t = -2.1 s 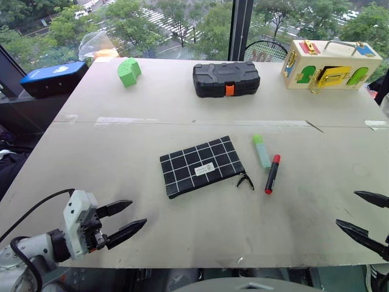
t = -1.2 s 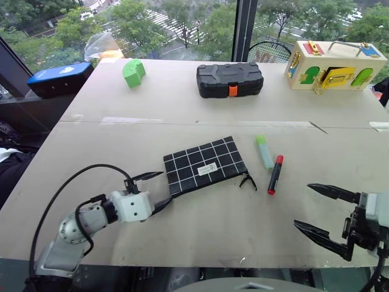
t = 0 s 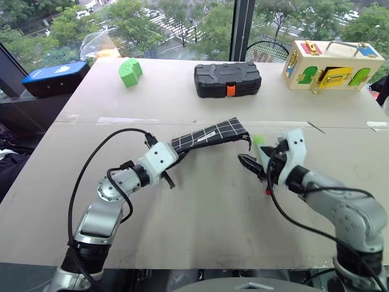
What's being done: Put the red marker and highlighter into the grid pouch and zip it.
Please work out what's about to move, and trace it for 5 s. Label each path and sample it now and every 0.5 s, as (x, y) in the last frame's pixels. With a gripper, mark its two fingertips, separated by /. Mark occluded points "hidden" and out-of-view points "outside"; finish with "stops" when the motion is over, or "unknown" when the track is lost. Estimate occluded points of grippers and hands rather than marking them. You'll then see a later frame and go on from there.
black grid pouch: (210, 136) (212, 137) (213, 138) (213, 138) (215, 138) (219, 139) (223, 138) (226, 137) (228, 136) (224, 135) (227, 138)
left gripper: (187, 148)/(190, 150) (189, 149)/(191, 151) (189, 149)/(192, 151) (190, 149)/(192, 151) (191, 149)/(193, 151) (194, 148)/(197, 150) (198, 147)/(201, 149) (202, 146)/(204, 148) (204, 146)/(206, 149) stops
right gripper: (258, 147)/(238, 156) (242, 140)/(230, 146) (239, 141)/(234, 144) (242, 141)/(238, 145) (242, 145)/(238, 148) (231, 150)/(228, 152) (218, 148)/(215, 151) (205, 147)/(203, 150) (202, 146)/(198, 151) (228, 146)/(219, 157) (236, 144)/(235, 147)

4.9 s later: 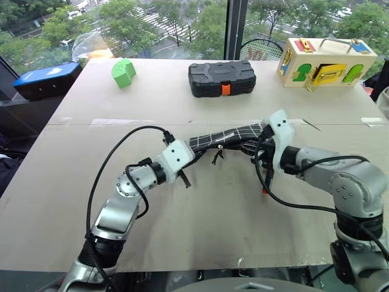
black grid pouch: (227, 137) (224, 140) (218, 139) (212, 136) (212, 137) (212, 138) (214, 138) (216, 138) (216, 137) (216, 137) (222, 141)
red marker: (272, 174) (272, 174) (272, 174) (272, 174) (273, 174) (287, 179) (289, 180) (290, 181) (290, 181) (296, 170) (254, 145)
left gripper: (204, 148)/(206, 150) (205, 149)/(207, 151) (205, 150)/(207, 152) (195, 147)/(198, 149) (192, 146)/(194, 148) (192, 146)/(195, 148) (194, 146)/(197, 148) (196, 145)/(198, 148) (196, 145)/(198, 148) (196, 147)/(199, 149) (203, 148)/(205, 150)
right gripper: (241, 144)/(239, 147) (228, 141)/(224, 150) (229, 133)/(220, 152) (251, 141)/(238, 163) (274, 166)/(268, 183) (293, 174)/(289, 192) (291, 174)/(284, 190) (292, 176)/(282, 188) (292, 186)/(282, 188) (302, 175)/(296, 180) (255, 144)/(252, 148)

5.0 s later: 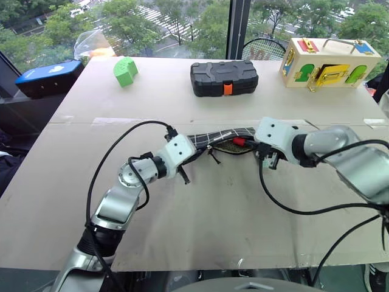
black grid pouch: (222, 141) (224, 142) (204, 130) (205, 129) (217, 135) (220, 136) (219, 133) (221, 131) (222, 133) stops
red marker: (254, 145) hidden (204, 130) (205, 129) hidden hidden hidden hidden hidden hidden hidden
green highlighter: (261, 151) (261, 151) (261, 151) (257, 152) (249, 147) hidden (224, 135) hidden hidden hidden hidden
left gripper: (203, 148)/(205, 150) (206, 149)/(208, 151) (190, 135)/(192, 138) (188, 134)/(190, 137) (196, 137)/(199, 140) (207, 147)/(209, 150) (204, 142)/(206, 145) stops
right gripper: (255, 144)/(252, 148) (222, 141)/(219, 147) (252, 133)/(238, 150) (260, 151)/(251, 158) (260, 147)/(253, 157) (238, 135)/(233, 143) (242, 121)/(230, 143) (234, 125)/(222, 146) (220, 133)/(213, 145) (206, 141)/(204, 145) (215, 140)/(213, 144)

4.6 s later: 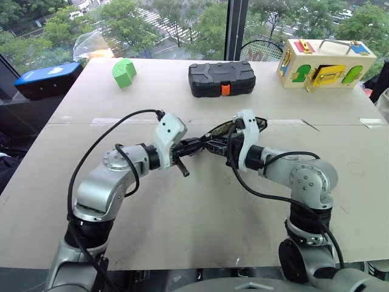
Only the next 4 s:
black grid pouch: (224, 134) (223, 134) (223, 134) (223, 135) (223, 134) (223, 134) (222, 135) (221, 141) (218, 148)
left gripper: (202, 141)/(204, 144) (202, 141)/(204, 144) (202, 142)/(204, 145) (203, 142)/(204, 145) (204, 141)/(205, 144) (202, 142)/(204, 145) (201, 142)/(202, 145) (201, 150)/(203, 153) (159, 169)/(170, 187)
right gripper: (206, 141)/(204, 145) (217, 140)/(215, 143) (228, 138)/(226, 142) (223, 139)/(220, 143) (208, 139)/(205, 143) (221, 135)/(218, 138) (233, 131)/(231, 134) (263, 144)/(261, 148) (324, 172)/(305, 194)

